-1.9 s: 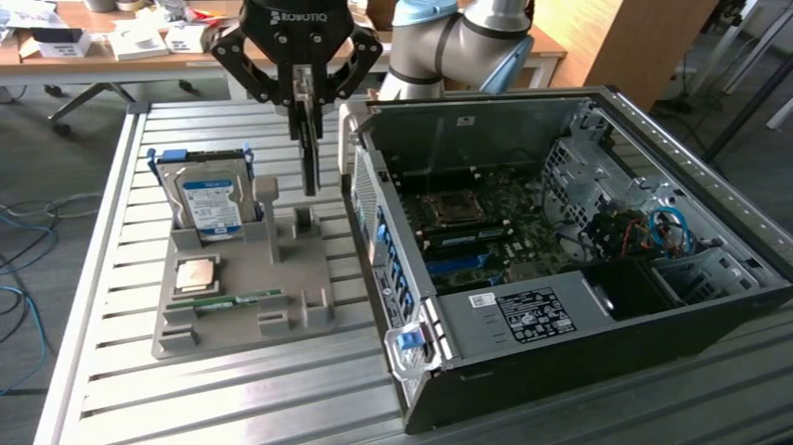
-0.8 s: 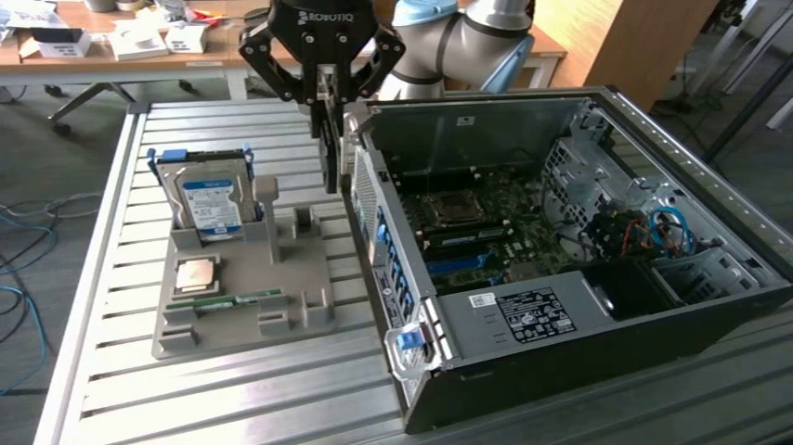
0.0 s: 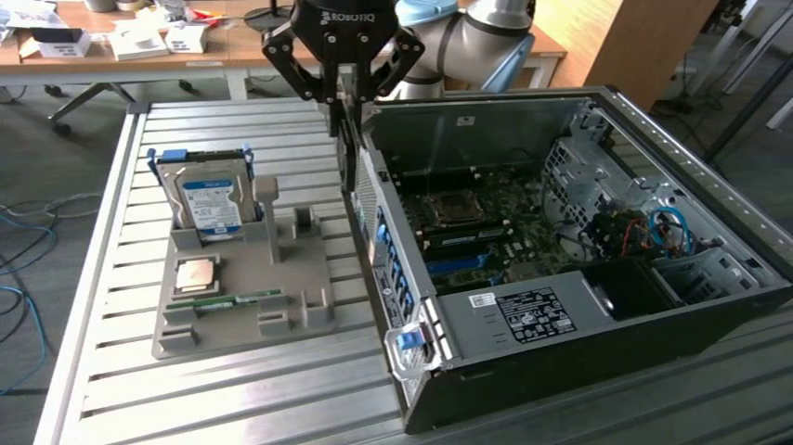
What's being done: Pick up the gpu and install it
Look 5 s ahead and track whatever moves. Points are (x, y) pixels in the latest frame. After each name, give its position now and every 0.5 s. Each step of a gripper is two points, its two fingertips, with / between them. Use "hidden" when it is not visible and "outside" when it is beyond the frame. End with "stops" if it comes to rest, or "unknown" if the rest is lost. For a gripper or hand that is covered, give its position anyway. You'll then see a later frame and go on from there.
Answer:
black graphics card: (348, 138) (360, 137) (372, 136) (387, 135) (399, 133) (411, 131) (424, 130) (436, 128) (449, 127) (461, 125) (473, 124)
gripper: (350, 130)/(333, 130) (362, 129)/(345, 129) (375, 127)/(358, 128) (387, 126)/(371, 127) (400, 125)/(384, 126) (413, 124)/(397, 125) (425, 123)/(410, 124) (438, 122)/(422, 123) (450, 121)/(435, 122) (463, 120)/(448, 121) (476, 119)/(462, 120)

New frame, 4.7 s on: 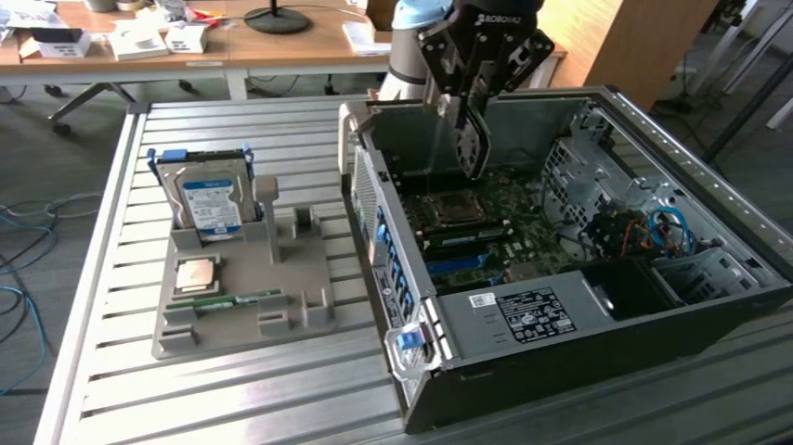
black graphics card: (466, 125) (477, 123) (489, 122) (501, 121) (512, 119) (522, 118) (530, 117) (538, 116) (544, 115) stops
gripper: (468, 120)/(454, 120) (481, 119)/(467, 119) (494, 118)/(480, 118) (506, 116)/(493, 117) (518, 116)/(504, 116) (529, 115)/(516, 115) (540, 114)/(527, 114) (547, 113)/(535, 114) (552, 113)/(540, 113) stops

